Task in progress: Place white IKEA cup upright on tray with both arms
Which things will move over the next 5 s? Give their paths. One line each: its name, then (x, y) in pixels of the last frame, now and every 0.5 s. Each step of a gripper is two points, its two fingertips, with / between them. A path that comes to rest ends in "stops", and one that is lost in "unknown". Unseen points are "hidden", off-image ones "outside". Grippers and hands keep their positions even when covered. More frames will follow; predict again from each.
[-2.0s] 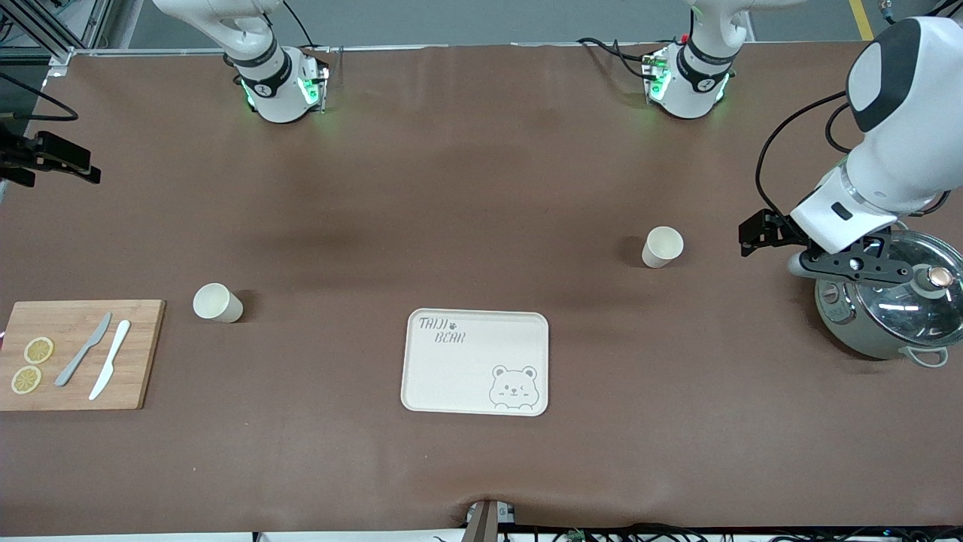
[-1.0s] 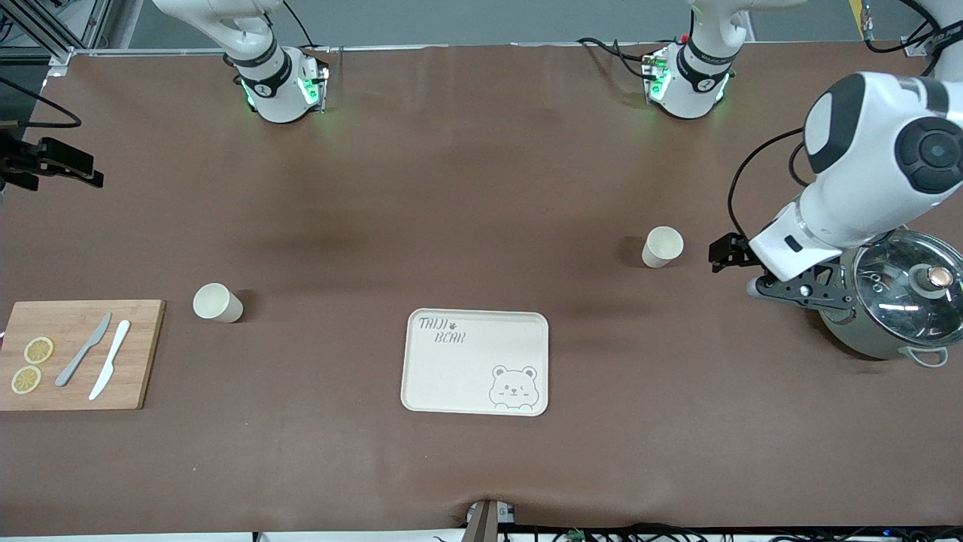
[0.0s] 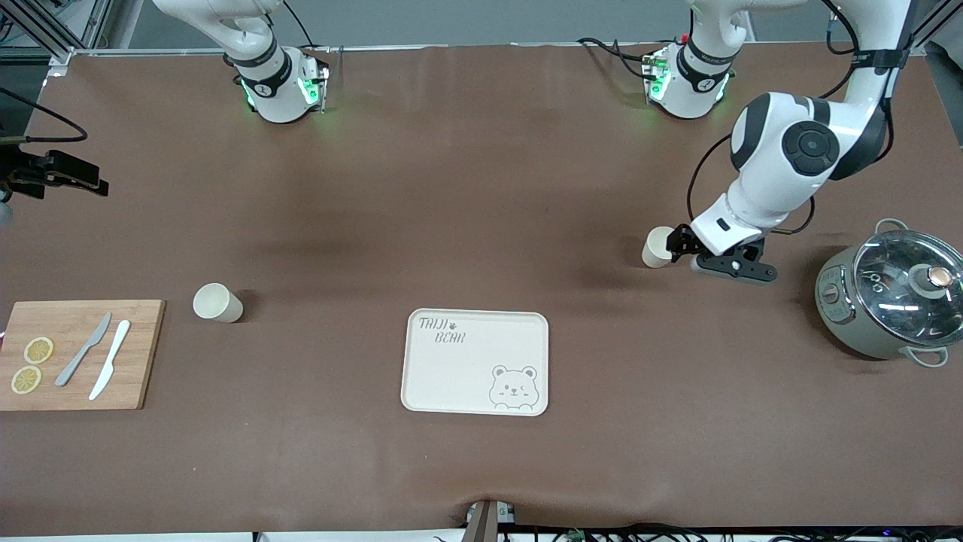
white cup: (662, 247) (662, 247) (662, 247) (662, 247) (662, 247) (662, 247) (663, 250) (665, 259) (646, 273) (612, 289) (575, 301)
robot's left gripper: (677, 252)/(723, 260) (671, 239)/(714, 246) (675, 233)/(716, 238) (670, 236)/(710, 242) (666, 239)/(705, 245) (671, 243)/(695, 246) (680, 246)/(682, 246) (682, 253)/(683, 253) (668, 268)/(670, 268) (627, 287)/(629, 287) (587, 300)/(589, 300)
robot's right gripper: (46, 193)/(105, 190) (42, 191)/(100, 189) (43, 190)/(102, 188) (43, 190)/(102, 189) (45, 192)/(103, 190) (46, 192)/(104, 191) (45, 192)/(103, 191) (44, 193)/(103, 192) (58, 206)/(115, 205) (74, 217)/(128, 215) (90, 232)/(140, 232)

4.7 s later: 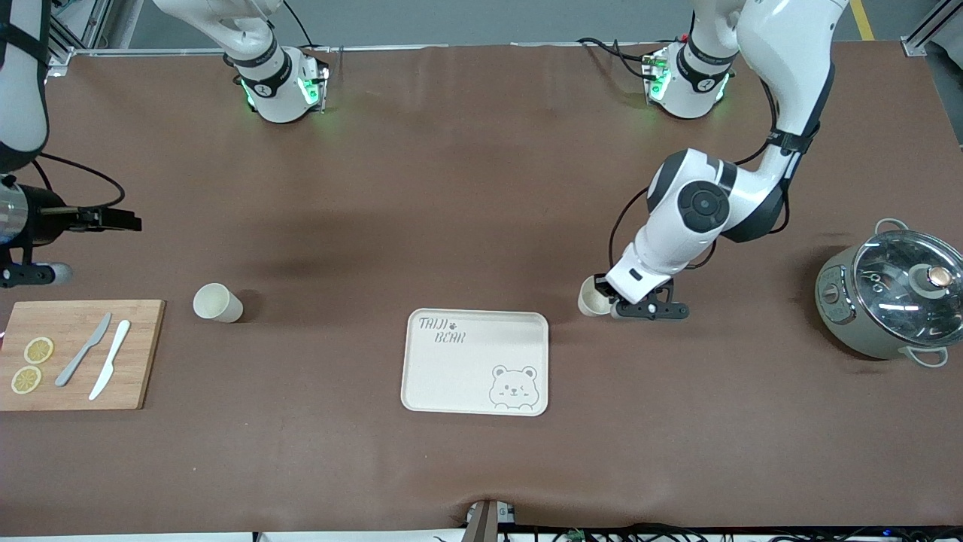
white cup: (597, 295) (561, 306) (539, 315) (532, 327) (528, 336) (523, 339) (517, 339) stops
robot's left gripper: (614, 293)/(615, 293) (571, 303)/(573, 303) (555, 313)/(557, 313) (548, 323)/(549, 323) (548, 337)/(549, 337) (542, 338)/(544, 338) (536, 337)/(538, 337) (532, 335)/(533, 335) (529, 336)/(534, 336) (516, 338)/(549, 336) (520, 339)/(563, 337)
robot's right gripper: (86, 226)/(138, 225) (96, 237)/(146, 237) (127, 261)/(172, 262) (145, 272)/(188, 273) (154, 278)/(195, 280) (162, 284)/(203, 286) (175, 293)/(210, 296) (190, 296)/(205, 297) (197, 297)/(201, 298) (198, 296)/(199, 296) (207, 295)/(208, 295)

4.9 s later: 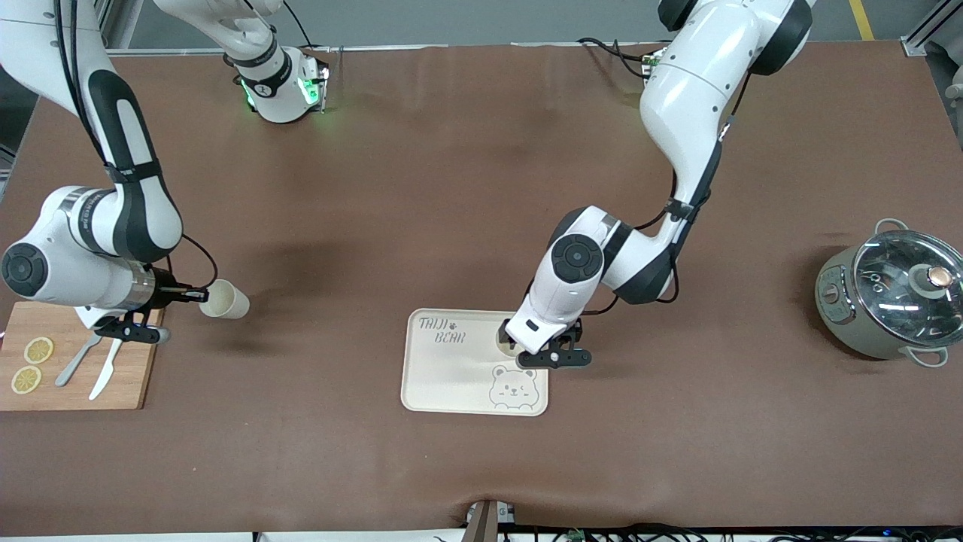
white cup: (224, 300) (264, 306) (303, 314) (340, 329) (371, 340) (401, 339) (419, 339) (428, 340) stops
robot's left gripper: (516, 340)/(558, 338) (546, 342)/(591, 341) (592, 335)/(641, 339) (646, 328)/(696, 333) (680, 315)/(733, 319) (726, 302)/(781, 306) (740, 257)/(795, 261) (757, 221)/(816, 225) (760, 202)/(820, 206) (756, 199)/(815, 202) (753, 199)/(812, 201)
robot's right gripper: (203, 296)/(204, 296) (239, 299)/(240, 299) (283, 304)/(284, 305) (324, 317)/(325, 317) (357, 327)/(358, 328) (393, 325)/(394, 326) (413, 326)/(414, 327) (422, 328)/(422, 329) (421, 327)/(423, 330) (411, 320)/(426, 340) (401, 304)/(428, 336)

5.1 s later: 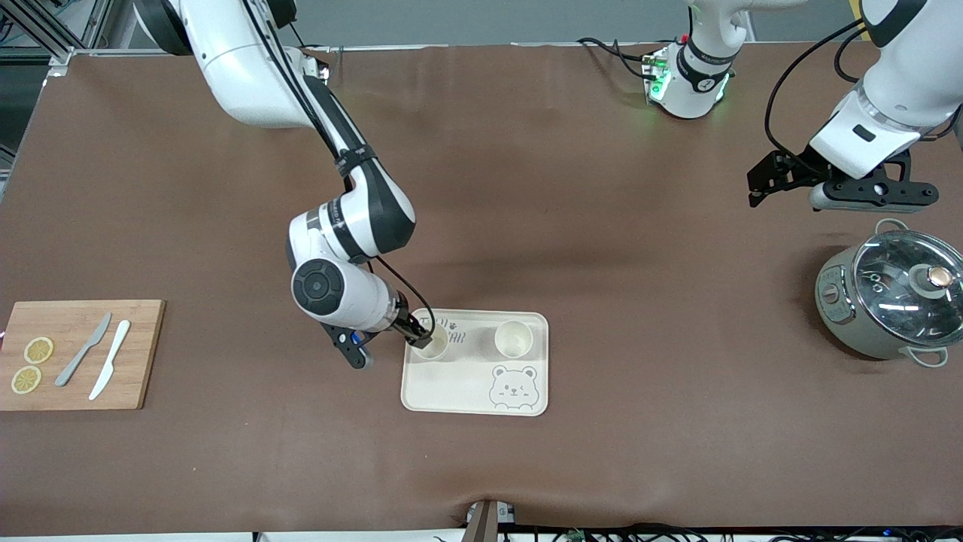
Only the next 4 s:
robot's left gripper: (753, 199)/(812, 201) (754, 199)/(813, 201) (753, 199)/(812, 201) (752, 200)/(812, 202) (753, 200)/(812, 202) (770, 197)/(832, 199) (778, 187)/(842, 189) stops
robot's right gripper: (397, 300)/(424, 333) (369, 295)/(398, 331) (373, 261)/(408, 295) (287, 274)/(327, 305) (172, 256)/(225, 274) (120, 236)/(180, 243) (77, 212)/(141, 212) (67, 208)/(133, 207) (65, 195)/(130, 195)

